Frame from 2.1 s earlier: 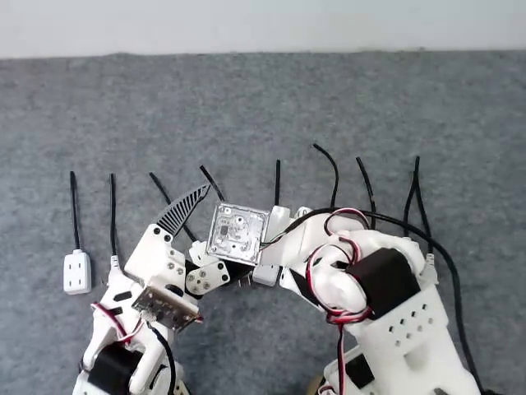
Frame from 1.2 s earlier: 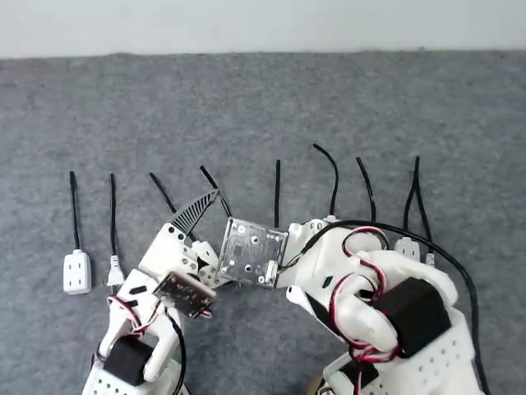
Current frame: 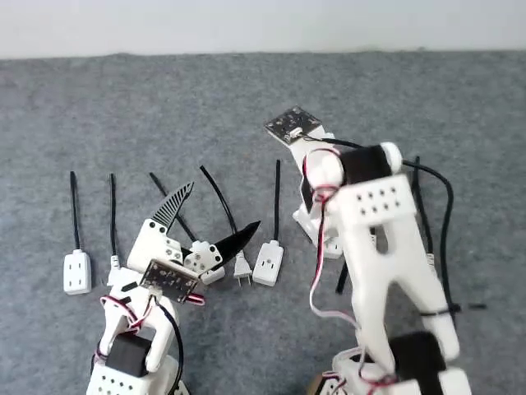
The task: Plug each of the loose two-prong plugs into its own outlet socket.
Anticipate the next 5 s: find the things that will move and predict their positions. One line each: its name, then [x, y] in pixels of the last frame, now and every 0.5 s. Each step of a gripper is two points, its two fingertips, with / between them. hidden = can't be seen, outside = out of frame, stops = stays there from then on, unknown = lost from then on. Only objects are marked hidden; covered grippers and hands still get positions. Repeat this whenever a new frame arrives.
left gripper: [194, 182]/[261, 221] [194, 182]/[261, 221] [195, 182]/[261, 221] [206, 179]/[265, 221] [208, 174]/[263, 215] stops
right gripper: [322, 244]/[339, 293] [338, 242]/[361, 284] [353, 240]/[383, 276] [343, 233]/[367, 263] [339, 232]/[361, 258] [339, 231]/[361, 257] [343, 227]/[363, 251] [341, 226]/[360, 249] [340, 226]/[359, 247] [336, 228]/[354, 246] [330, 230]/[348, 246]

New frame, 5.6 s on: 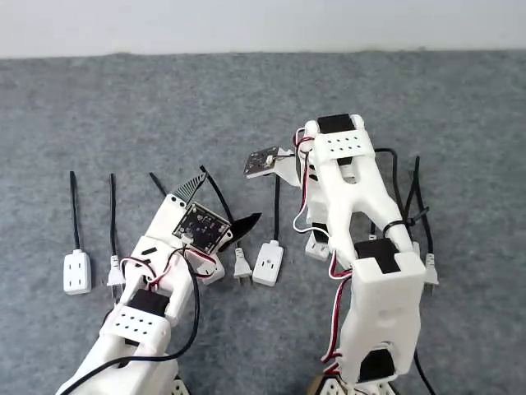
white outlet socket with curved black cord: [322, 239] [321, 243] [318, 244] [317, 245] [316, 246] [312, 251] [309, 257] [310, 255] [312, 253] [316, 244] [326, 222]
left gripper: [206, 172]/[261, 213] [203, 171]/[259, 211] [195, 167]/[253, 202] [195, 167]/[253, 202] [194, 167]/[252, 202] [189, 165]/[249, 198] [183, 163]/[246, 195] stops
right gripper: [323, 234]/[342, 245] [320, 235]/[339, 245] [315, 238]/[335, 246] [313, 238]/[340, 243] [311, 238]/[355, 236] [306, 245]/[349, 241] [301, 251]/[343, 245] [301, 250]/[337, 251] [302, 247]/[332, 257] [309, 237]/[333, 252] [319, 214]/[341, 231]

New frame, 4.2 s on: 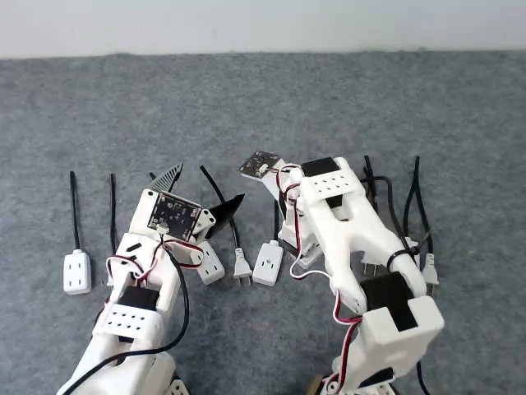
white outlet socket with curved black cord: [312, 252] [319, 238] [332, 209] [342, 184] [341, 187] [339, 190] [352, 183] stops
right gripper: [302, 246]/[330, 260] [313, 230]/[336, 247] [324, 200]/[345, 218] [334, 174]/[353, 193] [333, 178]/[352, 197] [333, 181]/[350, 201] [345, 175]/[362, 193] [352, 168]/[372, 186] [385, 157]/[407, 176] [415, 150]/[438, 170] [401, 163]/[423, 182]

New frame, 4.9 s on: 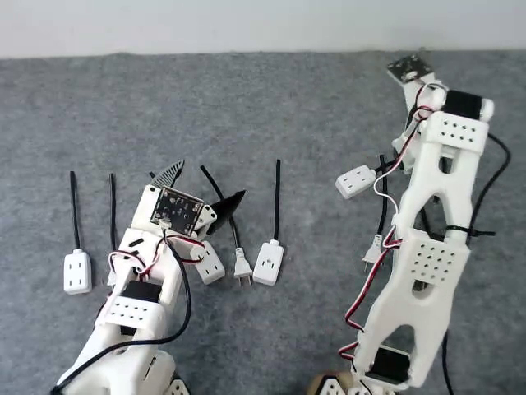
white outlet socket with curved black cord: [355, 182] [355, 182] [355, 182] [355, 182] [355, 182] [353, 183] [352, 184] [352, 183] [352, 182] [357, 182] [388, 175]
right gripper: [409, 162]/[431, 182] [368, 165]/[390, 183] [363, 167]/[383, 185] [357, 169]/[377, 187] [352, 171]/[371, 189] [349, 172]/[366, 191] [346, 174]/[362, 193] [346, 174]/[362, 192] [344, 174]/[361, 192] [349, 173]/[366, 191] [386, 178]/[403, 196]

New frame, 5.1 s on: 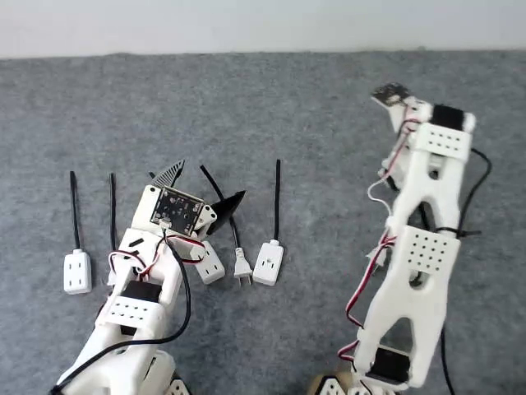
white outlet socket with curved black cord: [396, 174] [427, 172] stops
right gripper: [395, 179]/[412, 197] [431, 192]/[445, 209] [436, 180]/[453, 198] [433, 163]/[453, 182] [413, 191]/[437, 206] [410, 235]/[436, 245] [405, 245]/[431, 252] [399, 243]/[427, 249] [397, 242]/[422, 259] [399, 246]/[422, 267] [396, 246]/[418, 267]

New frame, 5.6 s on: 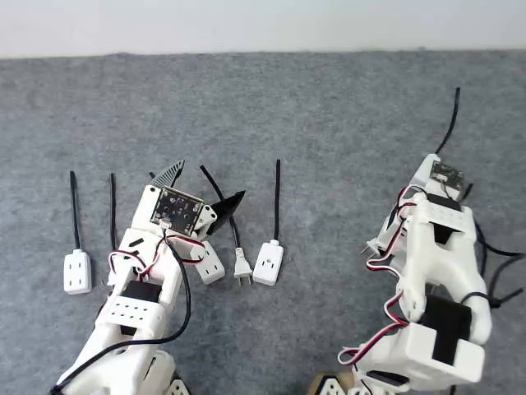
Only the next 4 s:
white outlet socket with curved black cord: [426, 172] [421, 169] [417, 167] stops
white two-prong plug with black cord: [380, 242] [394, 217] [408, 192] [414, 182] stops
white outlet socket with black cord: [401, 257] hidden hidden [349, 249] [347, 250] [343, 251] [341, 251] [339, 250] [335, 250]
right gripper: [392, 247]/[413, 266] [382, 244]/[404, 256] [371, 241]/[396, 246] [344, 248]/[369, 244] [338, 250]/[364, 247] [340, 247]/[368, 245] [348, 249]/[378, 248] [345, 250]/[376, 248] [333, 248]/[363, 243]

